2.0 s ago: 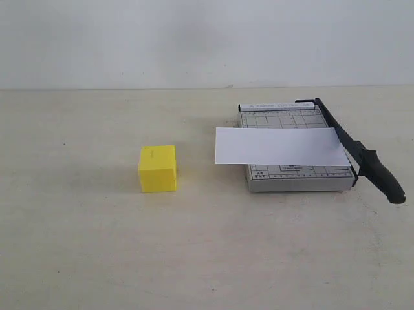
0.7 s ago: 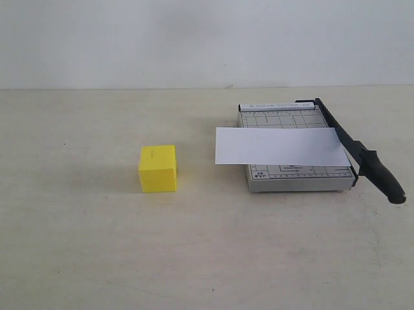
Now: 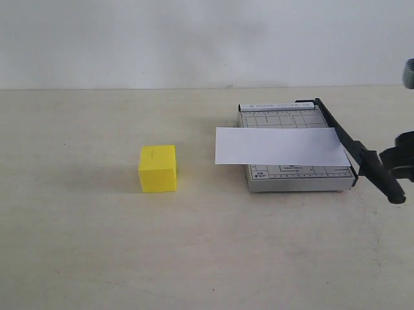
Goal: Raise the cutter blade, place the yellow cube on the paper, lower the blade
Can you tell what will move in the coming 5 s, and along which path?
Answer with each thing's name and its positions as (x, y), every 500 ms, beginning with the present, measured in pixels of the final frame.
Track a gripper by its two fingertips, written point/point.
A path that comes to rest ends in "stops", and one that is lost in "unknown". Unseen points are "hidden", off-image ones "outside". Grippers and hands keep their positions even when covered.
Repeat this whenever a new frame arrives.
black cutter blade arm: (364, 155) (364, 155) (364, 155) (365, 142) (367, 131) (367, 127) (367, 124) stops
robot's right gripper: (402, 166)/outside (374, 167)/outside (361, 191)/(400, 178) (373, 180)/(390, 176) (381, 129)/(399, 125) (359, 110)/(400, 99) (361, 84)/(404, 74) outside outside outside outside

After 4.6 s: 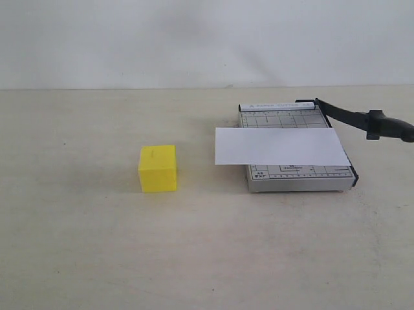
robot's left gripper: outside outside outside outside outside outside outside (92, 87)/(119, 87) (250, 137)/(252, 140) (287, 129)/(289, 131) (291, 137)/(293, 139)

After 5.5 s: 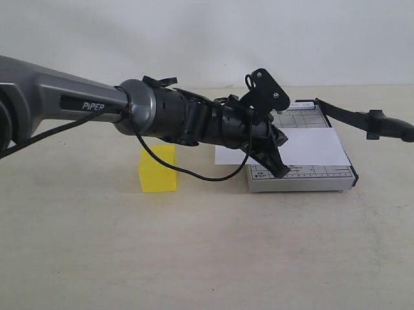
white paper strip: (280, 147) (280, 147) (285, 145) (299, 146) stops
robot's left gripper: (295, 136)/(296, 138) (305, 142)/(307, 144) (309, 145)/(310, 147) (324, 147)/(325, 149) (323, 146)/(324, 149) (320, 130)/(337, 153) (331, 75)/(358, 96) (243, 84)/(275, 105) (153, 96)/(203, 109) (141, 113)/(189, 123) (131, 126)/(178, 131)

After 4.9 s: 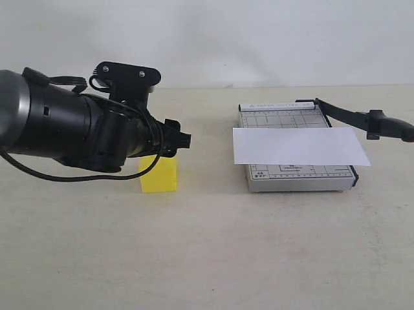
yellow cube: (158, 169) (158, 169) (158, 169) (158, 168) (160, 168) (197, 145) (276, 122) (294, 127) (292, 136) (291, 136) (288, 136)
robot's left gripper: (133, 124)/(180, 131) (137, 129)/(182, 134) (144, 139)/(187, 144) (158, 142)/(199, 148) (161, 144)/(201, 149) (222, 112)/(254, 131) (294, 89)/(321, 119) (312, 97)/(337, 125) (310, 108)/(334, 136) (309, 108)/(333, 136) (300, 104)/(324, 131)

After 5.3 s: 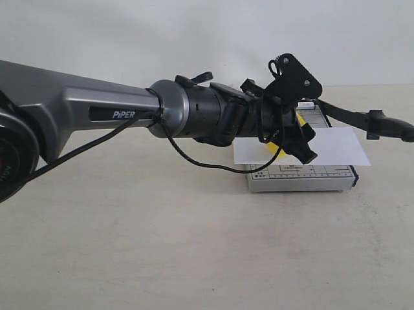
robot's left gripper: (300, 104)/(324, 131) (299, 101)/(326, 131) (306, 75)/(334, 104) (305, 75)/(330, 100) (314, 81)/(316, 84) (266, 125)/(268, 128) (230, 130)/(233, 136) (151, 113)/(153, 122) outside outside outside

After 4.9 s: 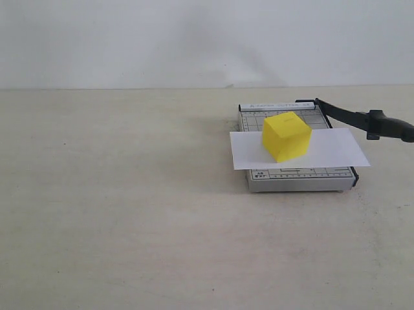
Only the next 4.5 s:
robot's left gripper: outside (2, 280)/(5, 287) outside outside stops
robot's right gripper: outside outside outside outside outside outside outside (412, 133)/outside (385, 122)/outside (385, 129)/outside

